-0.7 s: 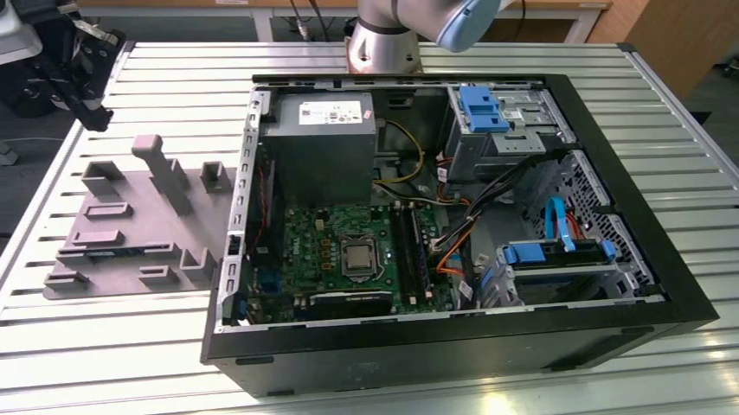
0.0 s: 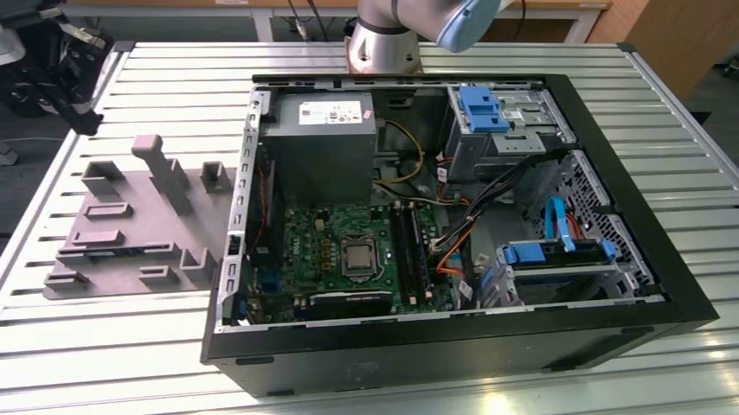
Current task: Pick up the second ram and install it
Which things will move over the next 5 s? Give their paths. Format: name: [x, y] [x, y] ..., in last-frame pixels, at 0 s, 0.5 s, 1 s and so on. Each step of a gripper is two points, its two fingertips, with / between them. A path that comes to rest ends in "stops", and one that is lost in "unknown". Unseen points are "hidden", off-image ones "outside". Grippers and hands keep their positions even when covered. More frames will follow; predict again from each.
gripper: [90, 146]/[89, 146] [73, 151]/[72, 151] [63, 156]/[62, 156] [59, 162]/[59, 162] [54, 168]/[54, 168] [52, 175]/[51, 175] [52, 182]/[52, 182] [53, 188]/[52, 188] [55, 195]/[54, 195] stops

